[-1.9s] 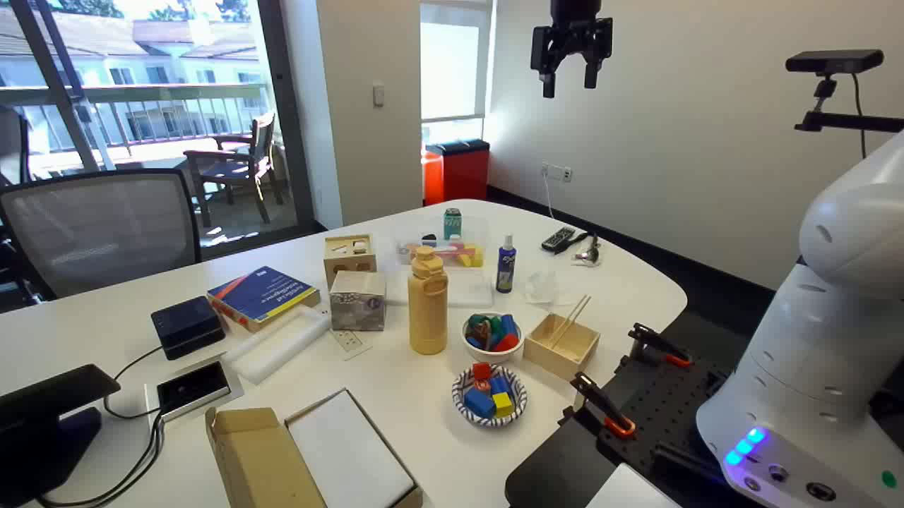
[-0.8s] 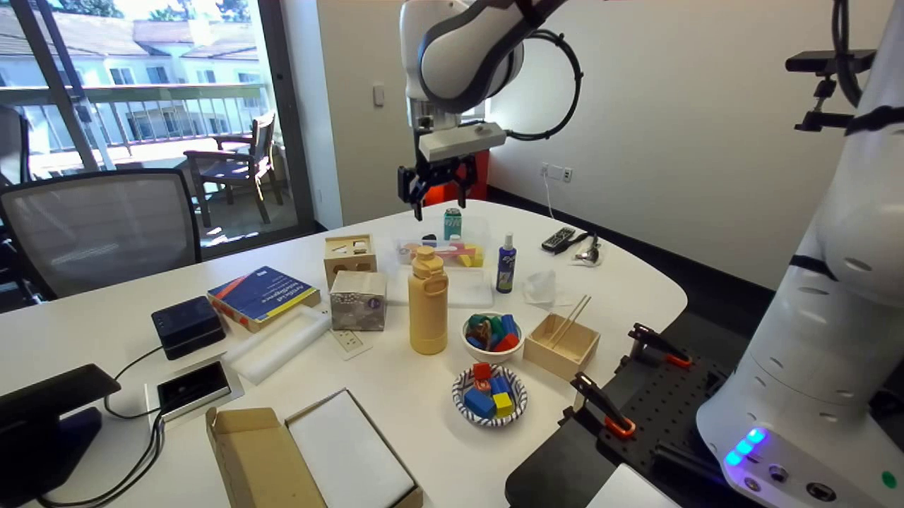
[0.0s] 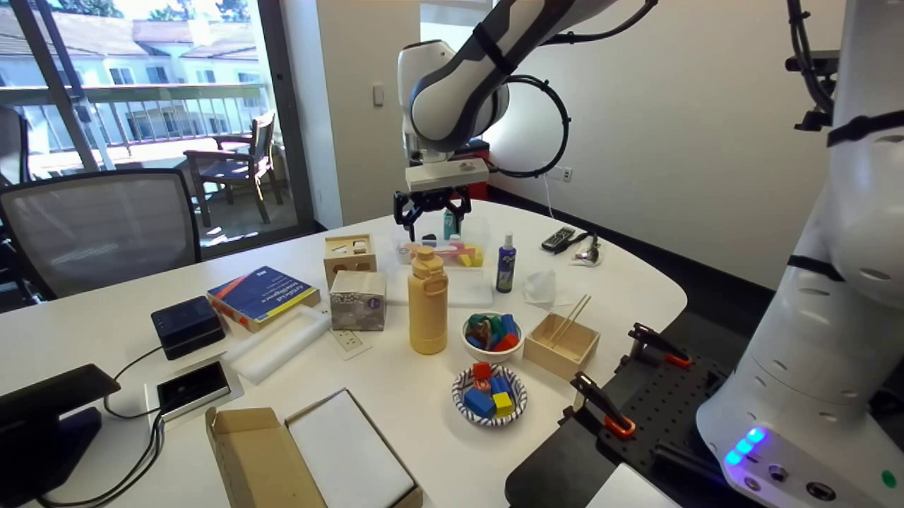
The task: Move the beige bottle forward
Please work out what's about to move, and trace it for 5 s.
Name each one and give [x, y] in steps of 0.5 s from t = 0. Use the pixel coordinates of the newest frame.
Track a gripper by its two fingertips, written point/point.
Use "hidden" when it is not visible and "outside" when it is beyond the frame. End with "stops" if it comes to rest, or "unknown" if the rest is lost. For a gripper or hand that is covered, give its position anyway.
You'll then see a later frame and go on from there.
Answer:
gripper: [453, 232]/[413, 239] [447, 241]/[408, 245] [448, 245]/[410, 249] [443, 251]/[412, 255] [437, 254]/[416, 257] [433, 255]/[415, 257] [431, 254]/[414, 258] [428, 252]/[412, 258] [424, 251]/[411, 258] [421, 250]/[413, 259] [415, 250]/[411, 259]

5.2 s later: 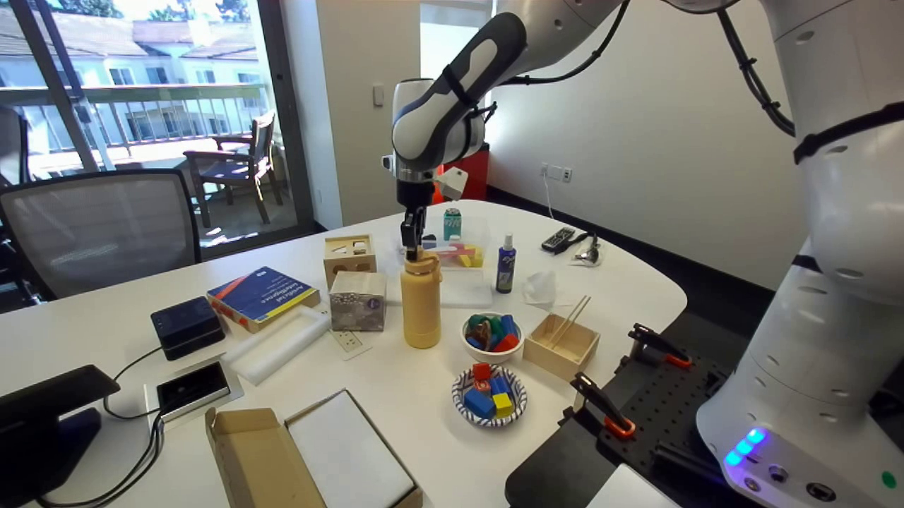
beige bottle: [421, 299] [420, 300] [423, 303] [427, 307] [434, 328] [442, 348] [442, 326] [439, 311] [428, 309] [421, 308] [433, 311]
gripper: [415, 250]/[412, 258] [415, 252]/[405, 260] [421, 255]/[405, 262] [429, 261]/[410, 263] [449, 303]/[416, 304] [468, 360]/[429, 360] [467, 318]/[434, 319] [455, 257]/[438, 257] [447, 260]/[439, 261] [457, 253]/[428, 256] [463, 232]/[425, 234]

